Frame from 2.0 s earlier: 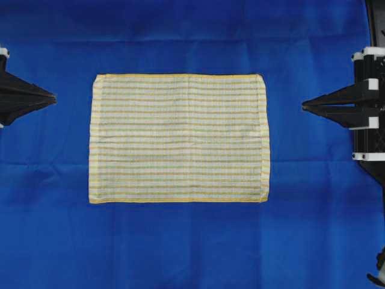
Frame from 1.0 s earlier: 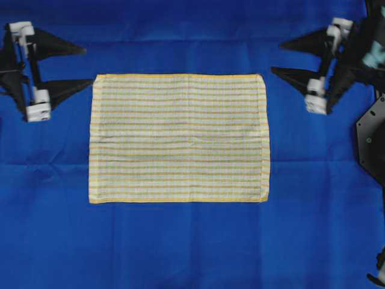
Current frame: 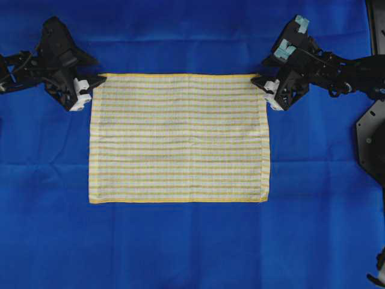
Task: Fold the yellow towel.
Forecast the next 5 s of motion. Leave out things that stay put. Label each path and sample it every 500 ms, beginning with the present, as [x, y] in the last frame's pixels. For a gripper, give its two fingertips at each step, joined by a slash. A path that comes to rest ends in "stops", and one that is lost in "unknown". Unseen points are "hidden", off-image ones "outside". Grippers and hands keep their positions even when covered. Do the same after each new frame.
yellow checked towel: [179, 138] [181, 131] [181, 136] [182, 141] [182, 146] [181, 155] stops
robot's left gripper: [96, 63]/[104, 80] [103, 70]/[105, 73] [100, 66]/[102, 70] [100, 72]/[102, 75] [105, 120]/[105, 124] [99, 156]/[99, 161] [95, 164]/[95, 168] [99, 157]/[96, 179] [106, 123]/[106, 154] [106, 115]/[110, 145] [103, 124]/[105, 134]
robot's right gripper: [252, 80]/[267, 61] [258, 72]/[261, 68] [258, 63]/[262, 59] [261, 68]/[264, 64] [266, 113]/[267, 108] [268, 151]/[269, 146] [267, 164]/[268, 159] [263, 181]/[266, 152] [257, 148]/[264, 117] [257, 136]/[268, 109] [257, 130]/[265, 113]

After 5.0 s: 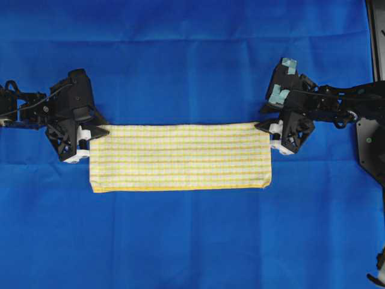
yellow checked towel: [180, 157] [180, 158] [179, 141] [179, 122] [189, 120] [203, 115] [214, 112] [228, 112] [234, 115] [217, 121] [202, 125]
robot's left gripper: [103, 125]/[105, 134] [103, 131]/[103, 134] [100, 120]/[101, 123] [92, 115]/[92, 119] [104, 155]/[103, 159] [162, 182]/[161, 186] [217, 193]/[216, 197] [232, 192]/[231, 196] [247, 195]/[246, 199] [206, 200]/[205, 204] [193, 202]/[192, 205]
robot's right gripper: [258, 130]/[265, 114] [258, 125]/[260, 121] [265, 118]/[266, 114] [273, 113]/[274, 108] [260, 71]/[263, 67] [232, 31]/[234, 27] [218, 18]/[221, 14] [226, 17]/[229, 13] [234, 24]/[236, 20] [192, 32]/[194, 28] [179, 34]/[181, 30]

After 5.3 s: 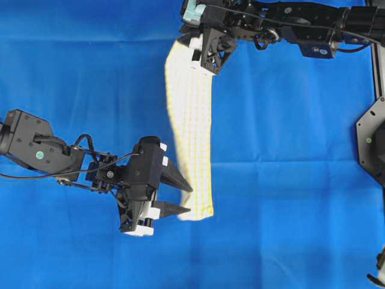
yellow checked towel: [192, 128] [179, 132] [179, 132] [179, 132] [179, 132] [179, 132] [177, 126] [178, 123] [179, 119] [179, 133] [179, 148]
robot's left gripper: [192, 189]/[190, 211] [180, 161]/[178, 184] [150, 113]/[151, 138] [143, 95]/[146, 121] [143, 45]/[155, 74] [147, 28]/[162, 52] [157, 40]/[160, 46] [159, 42]/[161, 45] [160, 33]/[162, 37] [156, 48]/[158, 52] [157, 116]/[158, 120]
robot's right gripper: [175, 43]/[183, 26] [192, 55]/[204, 28] [227, 75]/[236, 45] [226, 81]/[235, 51] [208, 51]/[224, 24] [202, 54]/[218, 31] [206, 48]/[211, 42] [207, 44]/[210, 41] [207, 33]/[210, 29] [208, 49]/[211, 45] [211, 106]/[213, 101]

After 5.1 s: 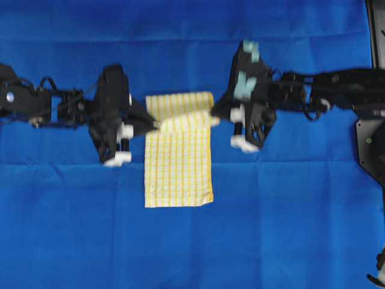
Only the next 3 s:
yellow checked towel: [179, 150] [179, 159] stops
robot's left gripper: [158, 123]/[158, 127] [155, 165]/[155, 170] [157, 175]/[156, 180] [156, 182]/[155, 187] [150, 170]/[145, 202] [119, 152]/[113, 187] [75, 121]/[68, 156]
robot's right gripper: [211, 114]/[212, 108] [210, 158]/[211, 152] [206, 171]/[206, 166] [205, 176]/[206, 170] [203, 195]/[205, 160] [251, 171]/[249, 134] [302, 147]/[298, 109]

